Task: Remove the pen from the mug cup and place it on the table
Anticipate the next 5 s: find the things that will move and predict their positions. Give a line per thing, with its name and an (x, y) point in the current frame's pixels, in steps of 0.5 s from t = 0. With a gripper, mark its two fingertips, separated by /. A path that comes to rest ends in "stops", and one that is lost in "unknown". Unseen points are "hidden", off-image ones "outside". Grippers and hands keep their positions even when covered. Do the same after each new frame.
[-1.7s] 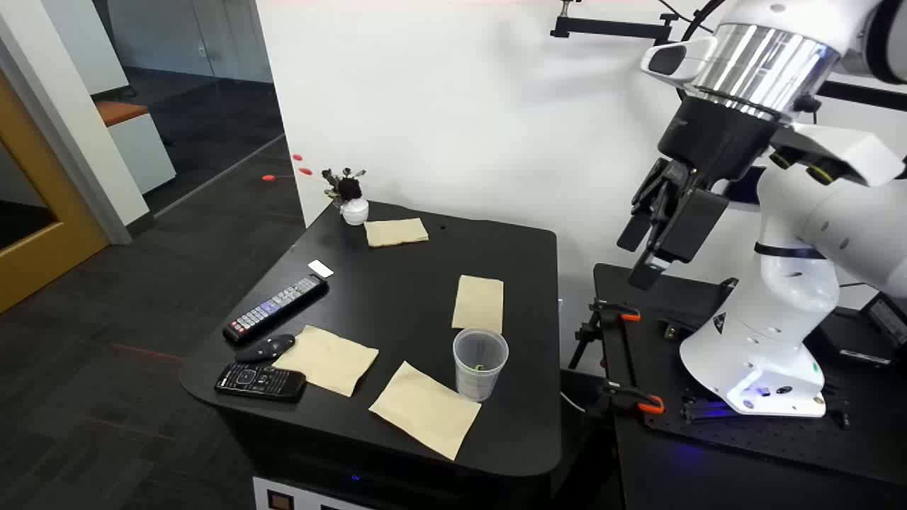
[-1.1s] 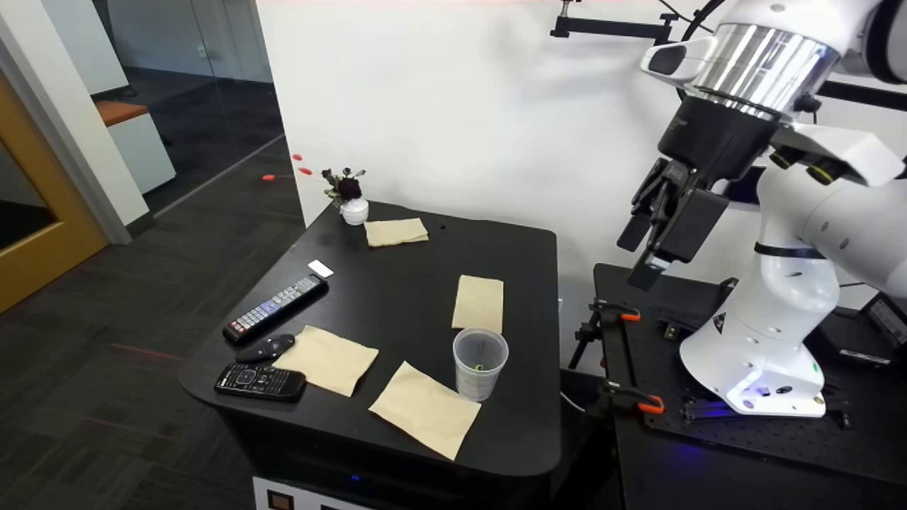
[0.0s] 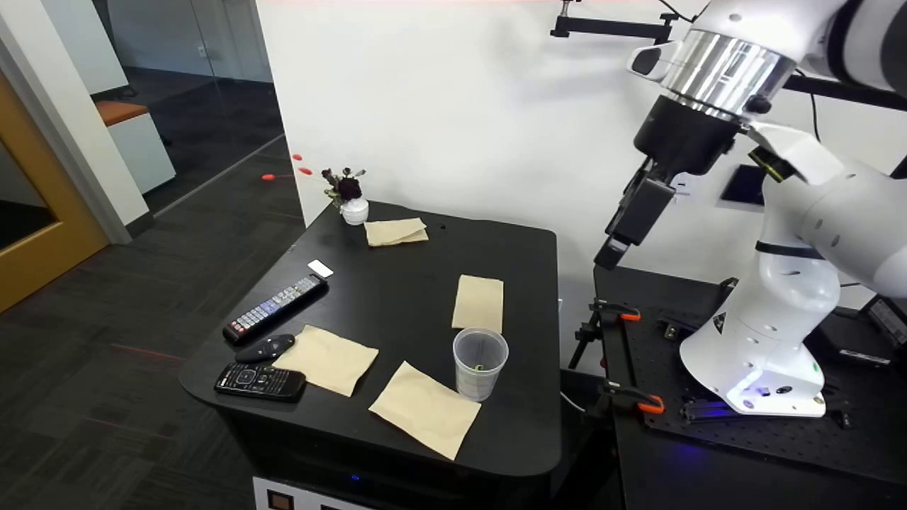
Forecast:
gripper: (609, 235)/(602, 263) (602, 246)/(568, 266) (594, 274)/(546, 286) (585, 284)/(535, 292) (572, 288)/(518, 291) (545, 312)/(492, 307) (537, 328)/(483, 321) (531, 330)/(479, 325) (510, 332)/(468, 330) (492, 339)/(460, 337) (486, 340)/(461, 339)

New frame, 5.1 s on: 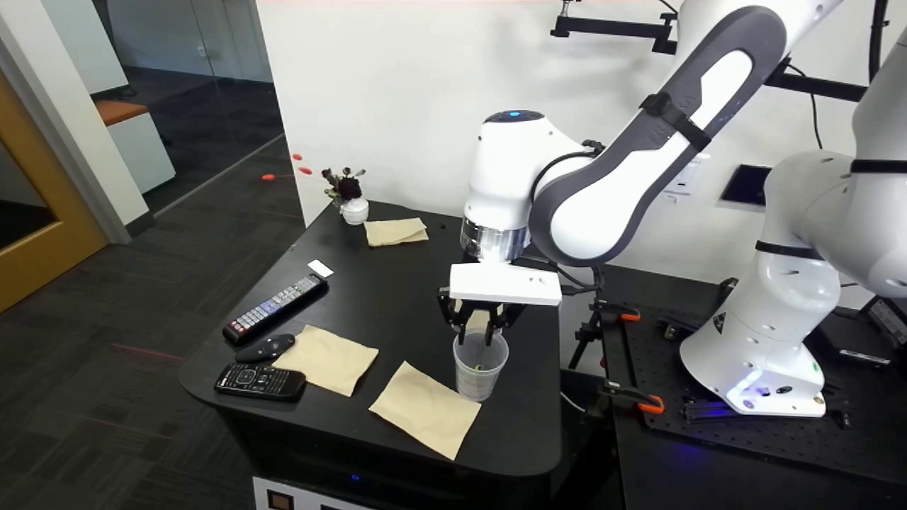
gripper: (486, 340)/(461, 339) (484, 342)/(461, 341) (484, 344)/(464, 343) (494, 342)/(476, 341) (506, 344)/(487, 344) (506, 344)/(487, 344) (502, 348)/(484, 347) (493, 345)/(475, 344) (488, 353)/(470, 351) (488, 365)/(471, 363) (479, 363)/(473, 362)

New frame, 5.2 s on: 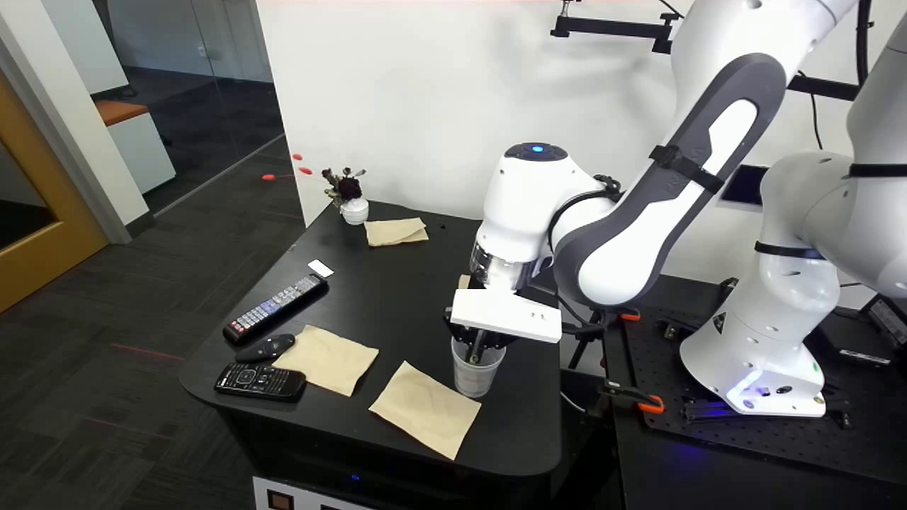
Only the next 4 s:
green pen: (473, 361) (459, 327) (462, 278) (469, 244) (464, 232) (445, 230) (432, 241) (427, 261) (418, 272)
gripper: (475, 357)/(469, 356) (462, 326)/(455, 324) (464, 276)/(457, 274) (475, 237)/(469, 235) (475, 227)/(470, 226) (451, 224)/(446, 223) (434, 240)/(430, 240) (435, 247)/(424, 247) (445, 243)/(414, 243)

